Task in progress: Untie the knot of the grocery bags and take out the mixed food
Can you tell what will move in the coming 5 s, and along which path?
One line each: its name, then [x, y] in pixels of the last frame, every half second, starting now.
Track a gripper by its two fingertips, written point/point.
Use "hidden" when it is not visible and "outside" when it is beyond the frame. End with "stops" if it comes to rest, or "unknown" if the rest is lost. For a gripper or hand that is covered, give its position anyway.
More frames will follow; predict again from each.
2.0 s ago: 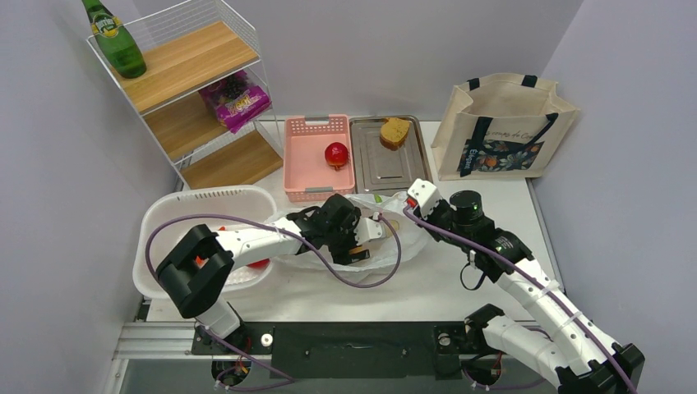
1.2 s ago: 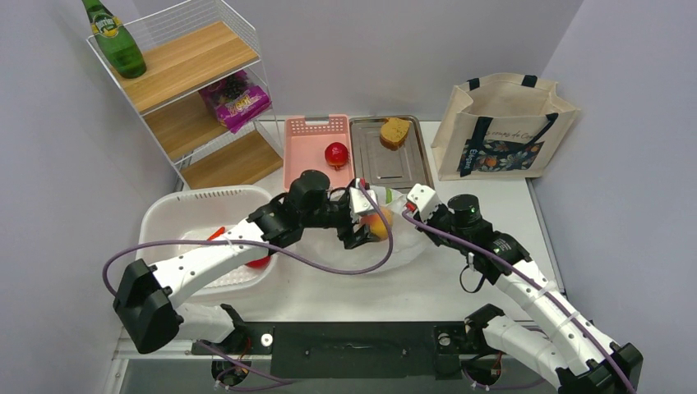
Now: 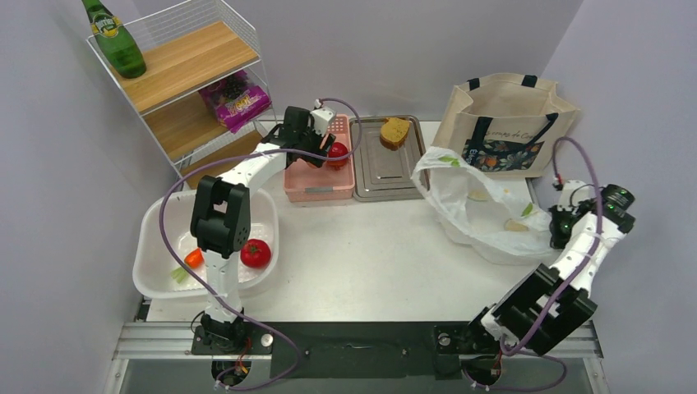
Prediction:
white plastic bag: [482, 208] [506, 205] [529, 201] [535, 205] [533, 210] [532, 216] [533, 216] [535, 214] [535, 216] [536, 219] [539, 223]
robot's left gripper: [307, 147]/[325, 158] [305, 150]/[323, 162] [302, 150]/[322, 162] [300, 153]/[321, 167] [314, 139]/[335, 155] [313, 137]/[333, 154] [312, 137]/[333, 154] [313, 139]/[334, 156] [310, 142]/[331, 160] [306, 154]/[327, 172] [306, 153]/[327, 171]
robot's right gripper: [551, 245]/[553, 245] [560, 245]/[590, 260] [551, 223]/[585, 239] [523, 172]/[562, 173] [481, 112]/[519, 104] [461, 103]/[496, 99] [485, 124]/[502, 125] [491, 136]/[511, 138] [474, 79]/[505, 84] [459, 105]/[486, 112] [477, 127]/[479, 128]

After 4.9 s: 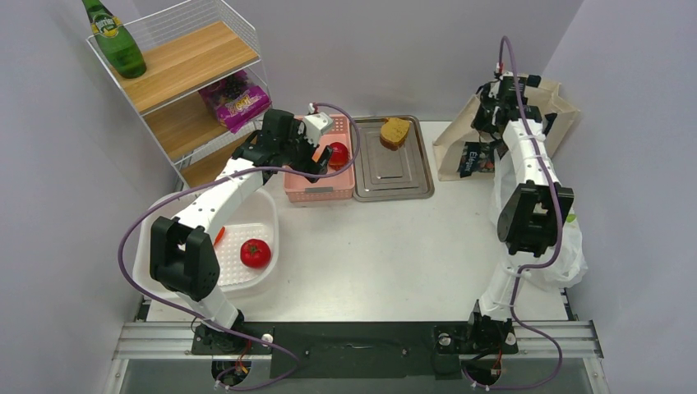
white plastic bag: [538, 221] [549, 234] [564, 247] [561, 251] [552, 257] [551, 263] [550, 268] [543, 274] stops
canvas tote bag: [504, 130] [507, 150] [498, 180] [472, 198] [449, 205] [448, 203] [438, 206] [411, 222] stops
red Doritos bag: hidden hidden hidden hidden [446, 211] [446, 212] [434, 216] [403, 232] [401, 235] [404, 231] [412, 233]
orange snack bag: hidden hidden hidden hidden [467, 199] [468, 199] [463, 200] [430, 199] [428, 200] [429, 203] [432, 211]
robot's left gripper: [306, 153]/[327, 171] [308, 153]/[328, 171] [308, 149]/[329, 168] [306, 147]/[326, 166] [330, 141]/[346, 167] [358, 158]/[365, 192] [361, 163]/[366, 187] [389, 202]/[387, 216] [415, 203]/[408, 222] [384, 245]/[368, 266] [388, 247]/[387, 249]
robot's right gripper: [473, 126]/[475, 127] [489, 157]/[491, 157] [474, 197]/[476, 196] [396, 215]/[403, 208] [480, 155]/[510, 149] [500, 169]/[516, 164] [471, 174]/[473, 173] [448, 166]/[450, 165] [440, 167]/[442, 166] [439, 170]/[441, 169] [453, 179]/[455, 178]

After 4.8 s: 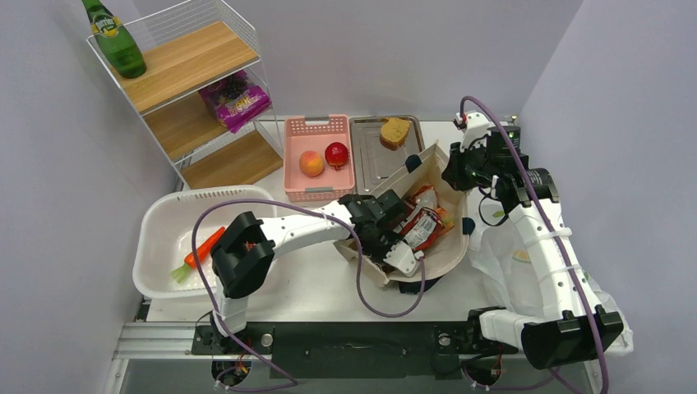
red Doritos bag: [407, 233] [420, 234] [420, 206] [415, 199] [412, 191] [420, 137] [411, 109] [404, 112] [405, 108] [404, 108] [397, 114]
orange snack bag: [430, 208] [436, 219] stops
robot's left gripper: [384, 249]/[379, 255] [405, 224]/[404, 227] [407, 189]/[406, 192] [396, 185]/[396, 188] [399, 186]/[399, 190] [337, 95]/[356, 123] [401, 159]/[401, 190] [404, 134]/[406, 160] [391, 121]/[394, 147] [400, 132]/[401, 150] [394, 141]/[394, 144]
robot's right gripper: [443, 175]/[445, 175] [453, 183]/[460, 181] [447, 178]/[473, 160] [441, 200]/[463, 164] [425, 195]/[426, 191] [432, 141]/[434, 140] [410, 111]/[411, 113] [405, 118]/[405, 121] [404, 118]/[404, 120] [402, 117]/[402, 119] [407, 106]/[409, 129]

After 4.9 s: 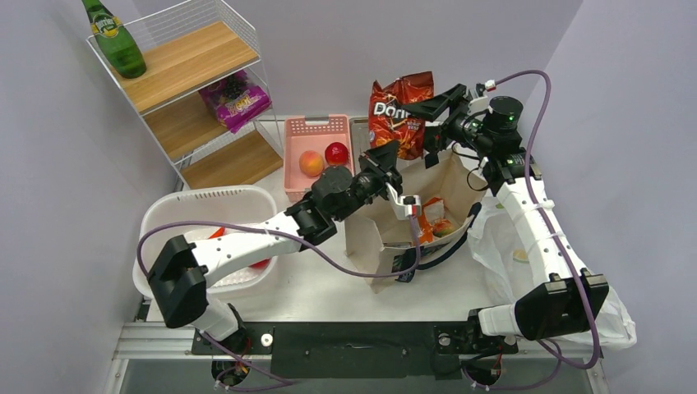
red Doritos bag: [400, 115] [379, 102] [347, 96] [274, 83] [233, 86] [206, 104] [189, 115] [183, 120] stops
orange snack bag: [433, 222] [433, 222] [433, 222] [433, 222] [433, 222] [433, 222] [433, 222] [433, 222] [433, 221] [431, 220] [419, 212]
robot's left gripper: [398, 141]/[398, 144] [363, 119]/[365, 122] [331, 109]/[333, 112] [267, 94]/[270, 97] [233, 99]/[236, 102] [216, 108]/[218, 110] [182, 111]/[184, 114] [183, 108]/[197, 125] [241, 116]/[255, 138] [294, 142]/[307, 164] [327, 169]/[334, 194]
robot's right gripper: [405, 107]/[406, 129] [418, 102]/[421, 127] [437, 89]/[439, 114] [437, 89]/[438, 114] [436, 89]/[438, 114] [435, 92]/[437, 116] [435, 92]/[437, 116] [438, 92]/[440, 116] [455, 101]/[481, 109] [462, 198]/[486, 189] [451, 178]/[453, 177]

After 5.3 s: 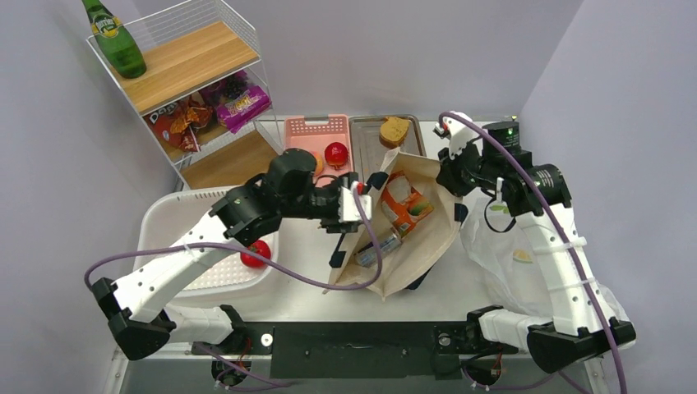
canvas tote bag: [400, 224] [399, 228] [397, 227] [394, 229] [394, 229] [398, 225] [411, 218] stops
orange snack bag: [405, 204] [408, 209] [409, 211] [409, 213] [408, 216] [410, 215] [421, 197] [421, 144] [416, 151] [406, 161] [401, 162]
silver drink can: [378, 249] [380, 252] [379, 252] [380, 252] [379, 254] [381, 255] [389, 251] [395, 248] stops
robot's left gripper: [367, 196]/[367, 220] [407, 208]/[401, 230] [430, 181]/[424, 209] [418, 190]/[408, 210] [410, 201]/[395, 224] [402, 220]/[400, 223] [419, 196]/[419, 199] [407, 150]/[408, 154] [412, 165]/[412, 169] [350, 125]/[363, 151] [366, 141]/[372, 179]
robot's right gripper: [437, 179]/[440, 177] [430, 179]/[433, 178] [431, 178]/[434, 177] [424, 183]/[427, 181] [420, 188]/[423, 187] [428, 189]/[431, 188] [464, 188]/[470, 187] [455, 168]/[482, 155] [418, 173]/[433, 158] [419, 163]/[422, 161] [412, 165]/[414, 162]

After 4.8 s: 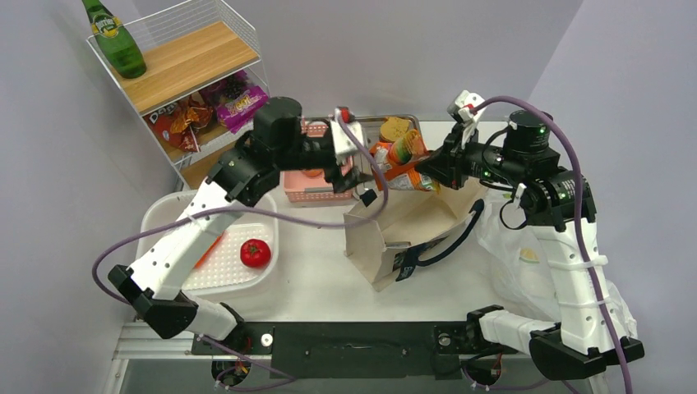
orange snack bag: [402, 161] [400, 159] [397, 120] [391, 111] [388, 109] [364, 103] [298, 122] [267, 154] [257, 150] hidden hidden
robot's left gripper: [369, 142]/[375, 176] [331, 127]/[343, 153] [344, 116]/[347, 145] [358, 104]/[361, 123] [357, 103]/[359, 117] [339, 105]/[340, 107] [276, 130]/[278, 133] [258, 158]/[259, 161] [245, 151]/[246, 153] [235, 148]/[240, 161] [239, 153]/[247, 176]
robot's right gripper: [415, 165]/[417, 163] [417, 161]/[419, 157] [415, 124]/[417, 121] [406, 123]/[407, 120] [401, 120]/[402, 118] [396, 129]/[406, 114] [414, 126]/[432, 117] [413, 131]/[432, 122] [413, 136]/[433, 127] stops

